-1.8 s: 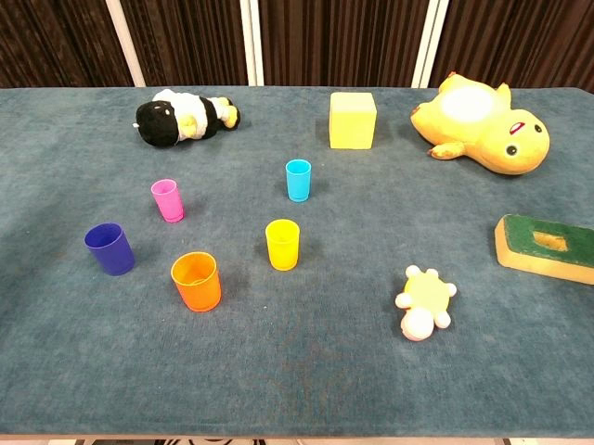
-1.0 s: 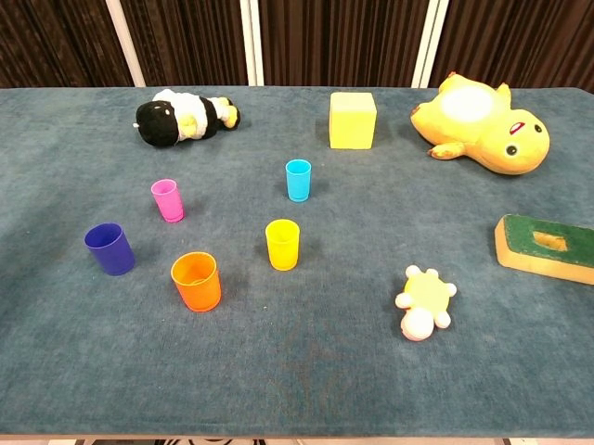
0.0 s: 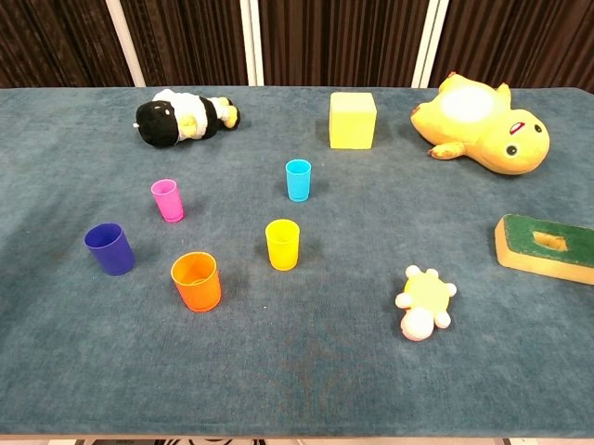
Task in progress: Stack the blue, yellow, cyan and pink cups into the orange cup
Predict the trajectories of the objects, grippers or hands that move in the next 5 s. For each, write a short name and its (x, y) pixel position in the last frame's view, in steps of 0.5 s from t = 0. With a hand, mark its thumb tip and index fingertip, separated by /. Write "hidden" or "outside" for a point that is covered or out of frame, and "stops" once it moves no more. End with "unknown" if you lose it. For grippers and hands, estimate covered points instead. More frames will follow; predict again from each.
dark blue cup: (110, 248) (110, 248) (110, 248) (110, 248) (110, 247) (112, 229) (135, 189) (165, 192) (180, 224) (186, 245) (195, 270)
robot hand with orange fingertips: outside (1, 234)/(34, 167) (65, 253)/(97, 198) (90, 257)/(117, 214) (106, 258)/(128, 228) (111, 240)/(130, 215) (133, 201)/(155, 174) (161, 204)/(188, 176) (175, 237)/(201, 208) (180, 257)/(206, 229) (179, 266)/(213, 230)

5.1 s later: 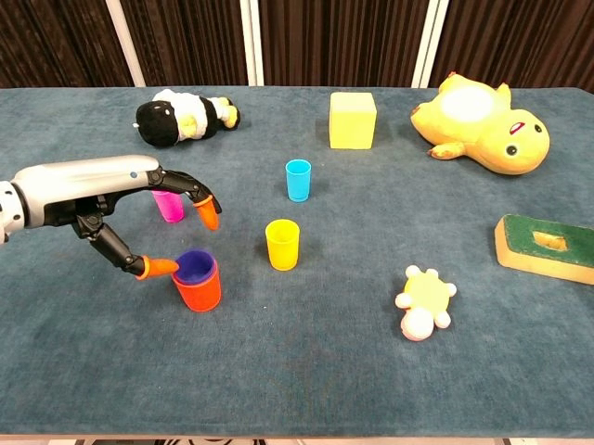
yellow cup: (282, 244) (282, 244) (282, 244) (282, 244) (282, 244) (281, 245) (283, 244) (286, 221) (208, 195) (174, 228) (188, 252)
robot hand with orange fingertips: (178, 267)/(215, 229) (194, 239)/(232, 184) (232, 243)/(267, 196) (255, 253)/(285, 212) (270, 259)/(293, 225) (273, 258)/(292, 229) (275, 251)/(293, 231) (278, 228)/(294, 205) (196, 203)/(225, 178) (160, 238)/(193, 213) (175, 264)/(206, 239)

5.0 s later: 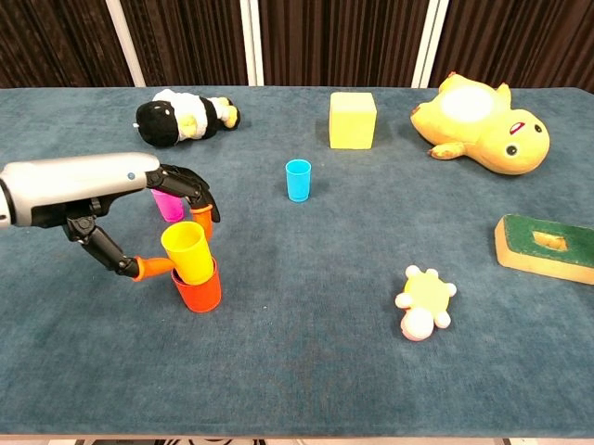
yellow cup: (188, 252) (197, 258) (198, 277) stops
cyan cup: (298, 180) (298, 180) (298, 180) (298, 180) (298, 180) (298, 180) (298, 180) (298, 180) (298, 180) (296, 181) (299, 152)
robot hand with orange fingertips: (175, 264)/(206, 239) (184, 270)/(214, 246) (167, 284)/(225, 221) (174, 206)/(218, 141) (230, 181)/(265, 120) (265, 185)/(288, 135) (282, 188)/(296, 154) (292, 189)/(304, 161) (298, 190)/(307, 166) (302, 188)/(309, 173) (304, 160)/(314, 146)

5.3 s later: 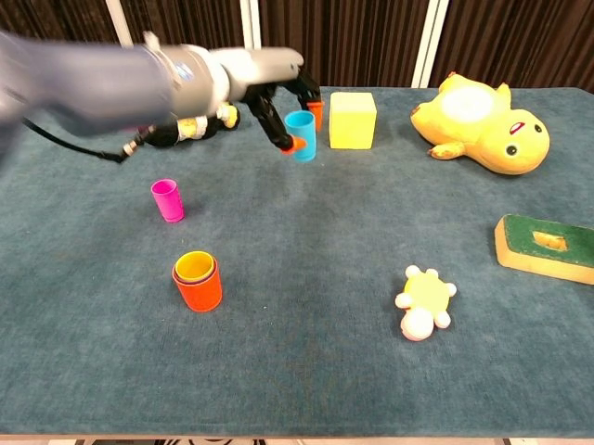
cyan cup: (301, 135) (214, 114) (163, 180) (169, 243) (186, 248) (191, 260) (197, 275) stops
robot hand with orange fingertips: (305, 143)/(316, 129) (214, 122)/(238, 110) (158, 190)/(189, 177) (164, 255)/(193, 239) (182, 261)/(210, 244) (179, 263)/(223, 225) (159, 219)/(216, 156) (131, 179)/(168, 128) (133, 194)/(159, 153) (161, 210)/(180, 181) (166, 210)/(181, 189)

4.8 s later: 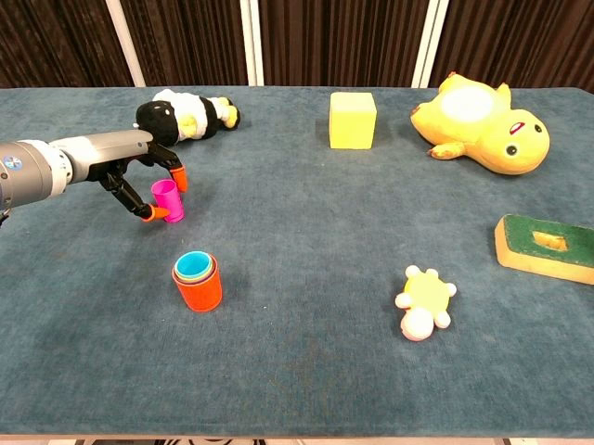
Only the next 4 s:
pink cup: (168, 200) (168, 200) (170, 193) (177, 176) (206, 172) (193, 204) (191, 236) (190, 247) (198, 274)
robot hand with orange fingertips: (168, 212)/(184, 191) (164, 208)/(178, 188) (167, 198)/(179, 181) (175, 181)/(187, 165) (201, 179)/(220, 162) (185, 212)/(211, 193) (184, 246)/(209, 227) (179, 253)/(207, 230) (171, 262)/(213, 225)

